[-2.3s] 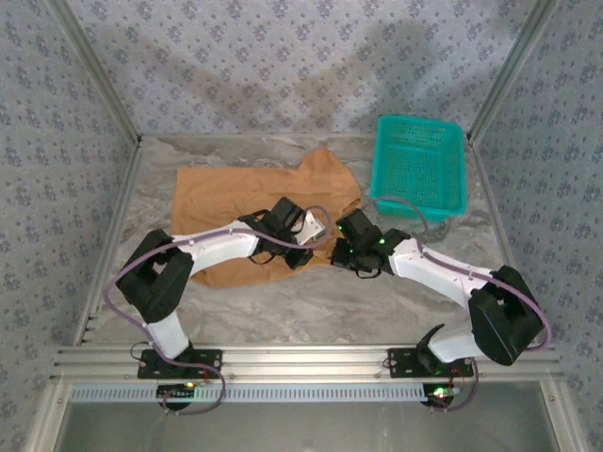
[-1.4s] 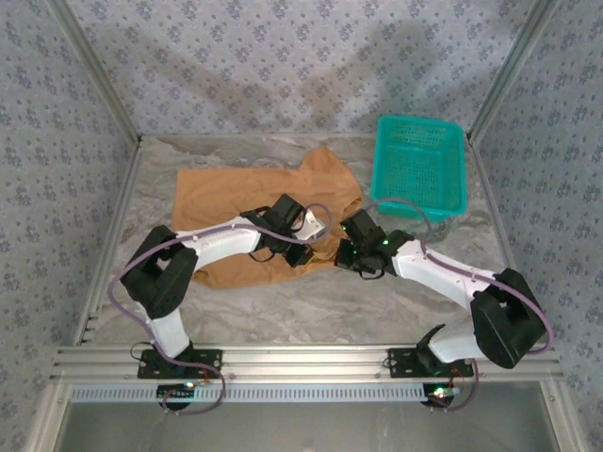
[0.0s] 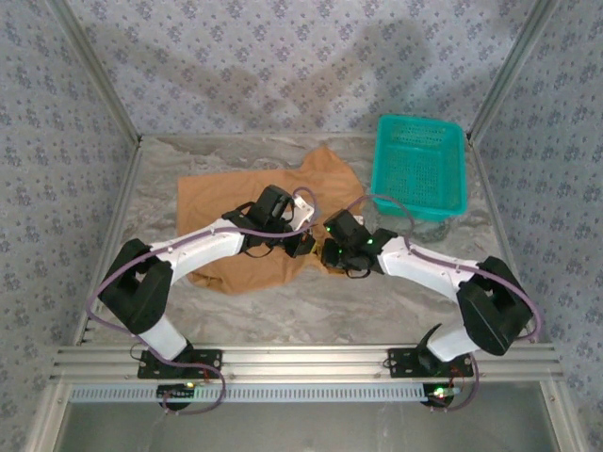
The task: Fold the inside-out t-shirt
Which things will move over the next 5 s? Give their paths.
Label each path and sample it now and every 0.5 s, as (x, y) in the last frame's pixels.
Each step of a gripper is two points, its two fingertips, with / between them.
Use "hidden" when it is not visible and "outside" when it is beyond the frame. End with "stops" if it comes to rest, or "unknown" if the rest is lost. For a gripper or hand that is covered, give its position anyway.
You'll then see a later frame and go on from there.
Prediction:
robot's left gripper: (315, 245)/(315, 245) (313, 245)/(313, 245) (308, 236)/(308, 236) (316, 232)/(316, 232) (319, 236)/(319, 236) (319, 235)/(319, 235) (318, 236)/(318, 236) (315, 229)/(315, 229) (322, 233)/(322, 233) (325, 239)/(325, 239) (324, 240)/(324, 240)
robot's right gripper: (327, 257)/(332, 258) (318, 252)/(333, 257) (325, 249)/(325, 249) (340, 230)/(340, 230) (347, 238)/(349, 239) (333, 244)/(341, 246) (335, 243)/(335, 243) (349, 245)/(349, 245) (355, 252)/(361, 255) (337, 257)/(346, 259) (343, 257)/(346, 258)

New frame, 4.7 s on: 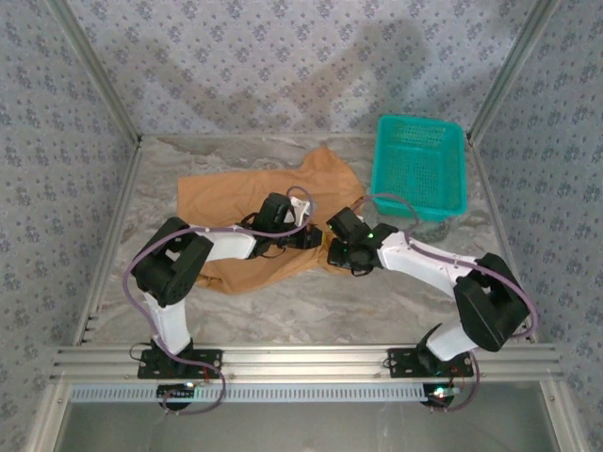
robot's left gripper: (325, 239)/(325, 239) (324, 240)/(324, 240) (324, 240)/(324, 240) (324, 240)/(324, 240) (323, 240)/(323, 240) (343, 245)/(343, 245) (345, 245)/(345, 245) (343, 246)/(343, 246) (341, 238)/(341, 238) stops
robot's right gripper: (335, 258)/(346, 260) (345, 257)/(345, 257) (346, 234)/(346, 234) (329, 253)/(340, 254) (344, 247)/(344, 247) (375, 275)/(376, 275) (355, 260)/(364, 262) (361, 256)/(361, 256) (365, 232)/(365, 232) (363, 225)/(374, 229) (358, 248)/(368, 249)

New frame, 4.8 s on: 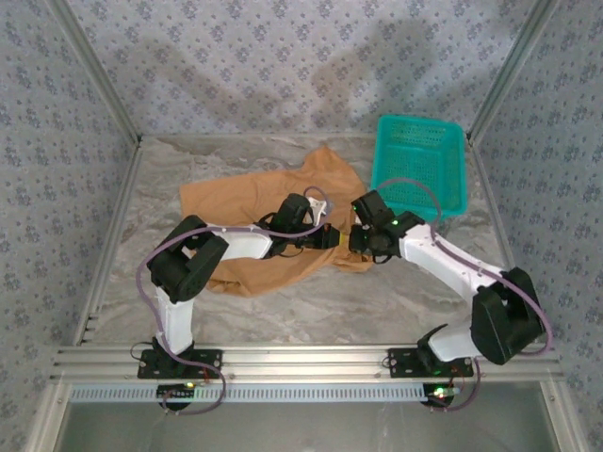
orange t-shirt: (274, 225) (274, 225) (274, 225) (274, 225) (275, 225) (276, 225) (279, 222) (284, 214) stops
robot's left gripper: (342, 239)/(342, 239) (342, 239)/(342, 239) (340, 237)/(340, 237) (342, 240)/(342, 240) (340, 236)/(342, 236) (257, 232)/(267, 231) (222, 241)/(228, 236) (216, 216)/(220, 213) (213, 247)/(213, 247) (212, 241)/(217, 239) (209, 236)/(215, 234)
robot's right gripper: (356, 243)/(365, 245) (364, 253)/(364, 253) (376, 256)/(376, 256) (362, 263)/(362, 263) (366, 265)/(370, 266) (352, 244)/(368, 250) (325, 219)/(338, 223) (331, 201)/(344, 204) (326, 199)/(340, 200) stops

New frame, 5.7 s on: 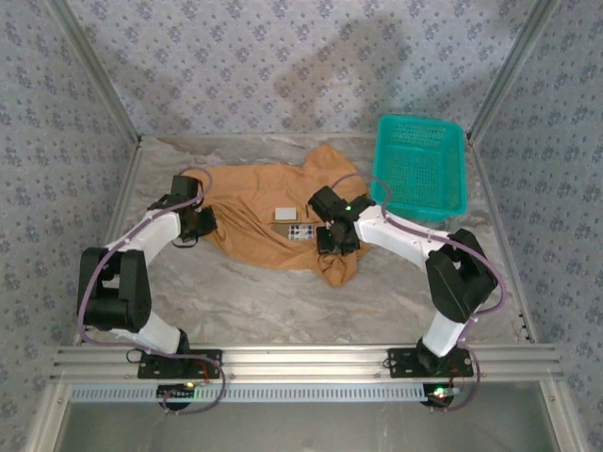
orange t-shirt: (284, 214) (284, 213) (283, 208) (281, 184) (280, 151) (280, 140) (277, 130) (274, 121) (274, 147) (275, 198) (276, 230)
robot's left gripper: (207, 228)/(207, 228) (207, 226)/(207, 226) (199, 213)/(199, 213) (195, 185)/(195, 185) (153, 96)/(153, 96) (135, 130)/(135, 130) (171, 158)/(171, 158) (170, 98)/(170, 98) (134, 86)/(134, 86) (184, 228)/(184, 228) (183, 252)/(183, 252)
robot's right gripper: (326, 248)/(339, 247) (332, 255)/(337, 255) (345, 217)/(345, 217) (366, 171)/(366, 171) (395, 76)/(395, 76) (440, 117)/(440, 117) (393, 128)/(393, 128) (380, 61)/(380, 61) (388, 51)/(388, 51) (357, 238)/(357, 238) (360, 273)/(360, 273)

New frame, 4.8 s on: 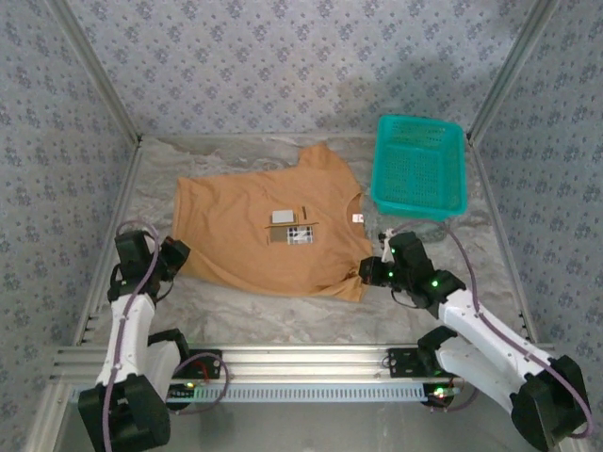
orange t-shirt: (276, 229) (275, 231) (275, 225) (275, 216) (274, 208) (274, 204) (274, 204) (274, 204) (273, 210) stops
robot's left gripper: (186, 247)/(186, 247) (175, 260)/(178, 256) (175, 243)/(181, 237) (204, 215)/(209, 210) (207, 182)/(211, 177) (195, 181)/(199, 176) (204, 240)/(209, 235) (199, 238)/(204, 233) (195, 241)/(199, 237) (195, 233)/(199, 229) (193, 236)/(197, 231)
robot's right gripper: (360, 267)/(360, 267) (360, 298)/(361, 298) (358, 275)/(370, 276) (323, 209)/(331, 211) (312, 175)/(318, 178) (314, 177)/(324, 180) (319, 261)/(331, 256) (332, 264)/(332, 264) (319, 282)/(327, 277) (319, 277)/(324, 276) (305, 291)/(318, 285)

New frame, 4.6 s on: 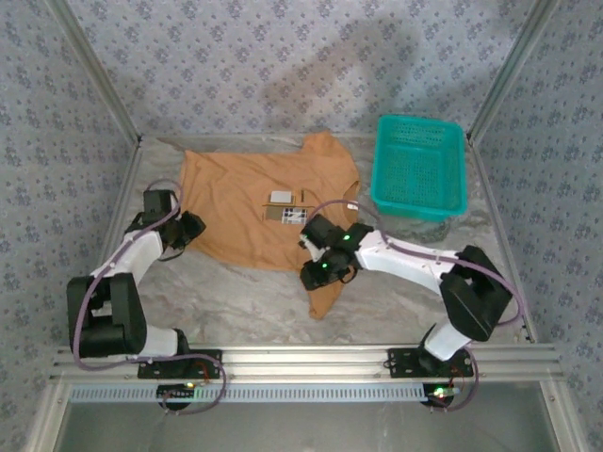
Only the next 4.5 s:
robot's left gripper: (196, 230)/(200, 227) (182, 240)/(187, 235) (177, 247)/(182, 242) (212, 185)/(216, 182) (185, 174)/(188, 171) (172, 195)/(179, 188) (165, 260)/(169, 255) (168, 257)/(172, 249) (172, 244)/(172, 244) (158, 241)/(158, 241)
robot's right gripper: (309, 283)/(320, 278) (308, 292)/(321, 286) (319, 277)/(335, 274) (310, 210)/(325, 211) (316, 200)/(331, 202) (313, 202)/(330, 202) (345, 261)/(361, 260) (335, 275)/(352, 274) (326, 294)/(342, 291) (330, 297)/(331, 297)

